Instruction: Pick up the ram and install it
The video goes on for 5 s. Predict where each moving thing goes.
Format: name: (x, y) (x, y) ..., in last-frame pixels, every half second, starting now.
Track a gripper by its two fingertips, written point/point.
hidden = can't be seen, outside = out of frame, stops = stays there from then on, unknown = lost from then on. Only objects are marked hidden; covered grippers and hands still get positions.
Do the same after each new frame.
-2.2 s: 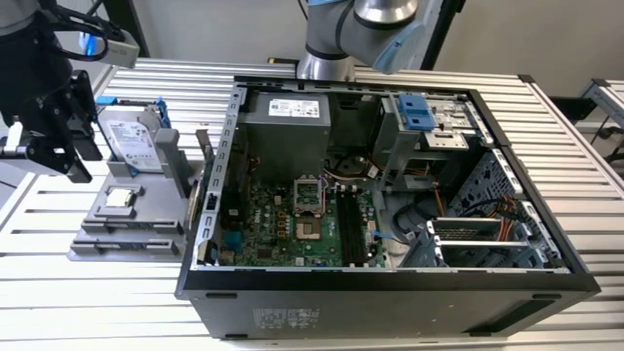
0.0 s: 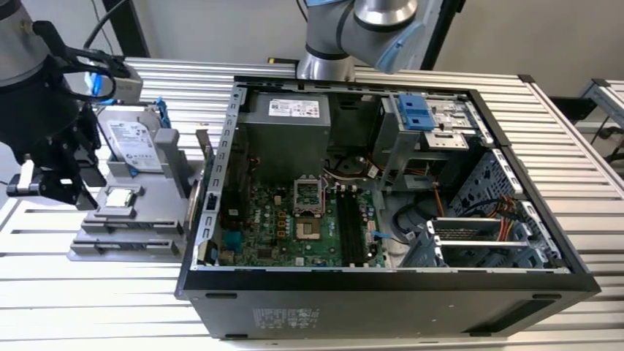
gripper: (100, 166)/(79, 222) (102, 170)/(82, 226) (104, 173)/(85, 229) (105, 176)/(88, 232) (107, 179)/(90, 234) (108, 181)/(92, 236) (110, 184)/(94, 239) (111, 186)/(96, 241) (113, 190)/(98, 244) (115, 193)/(100, 247) (117, 197)/(101, 250)

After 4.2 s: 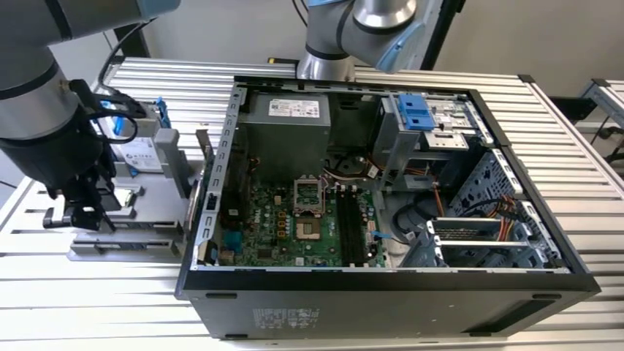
gripper: (114, 191)/(99, 246) (116, 195)/(100, 249) (117, 198)/(101, 252) (117, 201)/(101, 254) (118, 204)/(102, 257) (118, 208)/(102, 260) (119, 211)/(103, 264) (120, 215)/(104, 267) (122, 217)/(107, 269) stops

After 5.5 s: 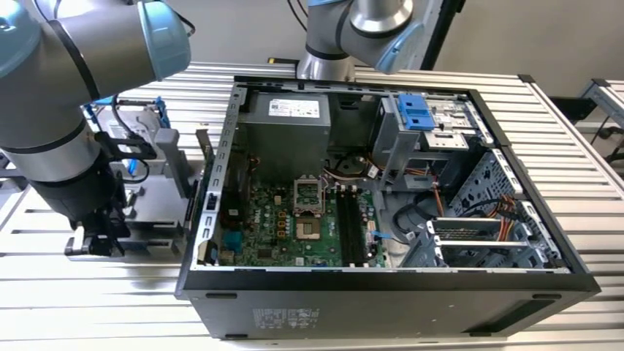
RAM stick: (124, 247) (124, 247) (124, 247) (123, 247) (123, 247) (122, 245) (120, 243) (118, 239) (116, 236) (115, 233) (113, 230)
gripper: (122, 229)/(113, 263) (120, 248)/(120, 248) (120, 248)/(120, 248) (120, 248)/(120, 248) (120, 248)/(120, 248) (119, 247)/(119, 247) (117, 245)/(117, 245) (115, 242)/(115, 242) (113, 238)/(113, 238) stops

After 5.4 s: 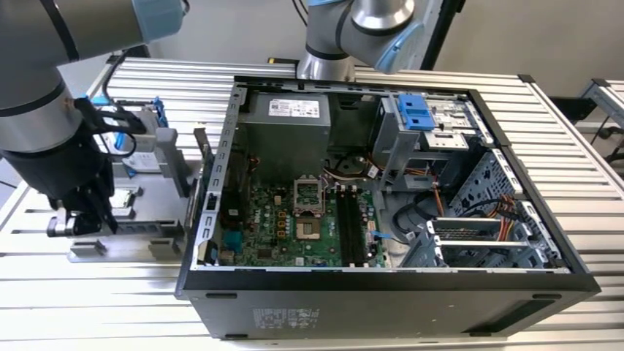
RAM stick: (112, 228) (110, 225) (108, 222) (106, 219) (104, 215) (101, 212) (98, 208) (94, 204) (91, 200) (88, 196) (84, 192)
gripper: (109, 233)/(109, 233) (107, 229)/(107, 229) (104, 225)/(104, 225) (101, 221)/(101, 221) (99, 218)/(99, 218) (96, 215)/(96, 215) (94, 211)/(94, 211) (91, 207)/(91, 207) (87, 202)/(87, 202) (84, 198)/(84, 198) (81, 194)/(81, 194)

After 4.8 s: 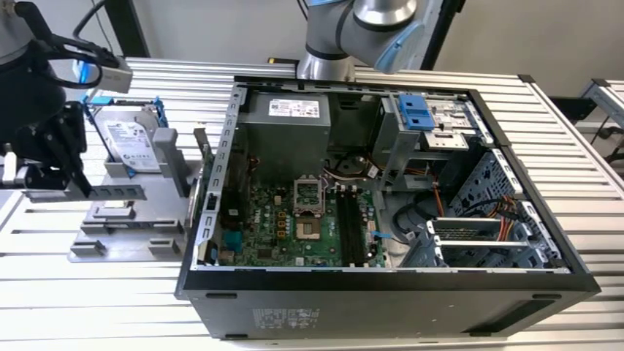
RAM stick: (85, 194) (82, 189) (79, 186) (76, 182) (71, 176) (65, 169) (60, 162) (55, 156) (51, 150) (59, 150) (73, 151)
gripper: (82, 196)/(82, 196) (79, 191)/(79, 191) (76, 187)/(76, 187) (74, 185)/(74, 185) (69, 178)/(69, 178) (64, 171)/(64, 171) (59, 164)/(59, 164) (54, 157)/(54, 157) (51, 153)/(51, 153) (58, 153)/(58, 153) (75, 154)/(75, 154)

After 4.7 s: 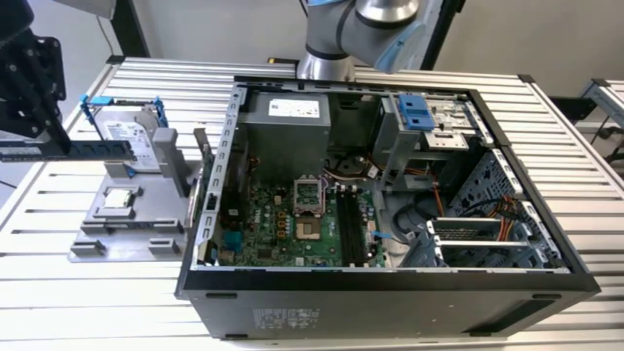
RAM stick: (62, 150) (80, 151) (98, 151) (119, 152) (141, 153) (163, 154) (186, 154) (208, 155) (228, 155) (246, 156) (267, 156)
gripper: (64, 153)/(64, 153) (83, 154)/(83, 154) (101, 154)/(101, 154) (122, 155)/(122, 155) (143, 156)/(143, 156) (165, 157)/(165, 157) (186, 157)/(186, 157) (205, 158)/(205, 158) (227, 158)/(227, 158) (248, 158)/(248, 158) (269, 159)/(269, 159)

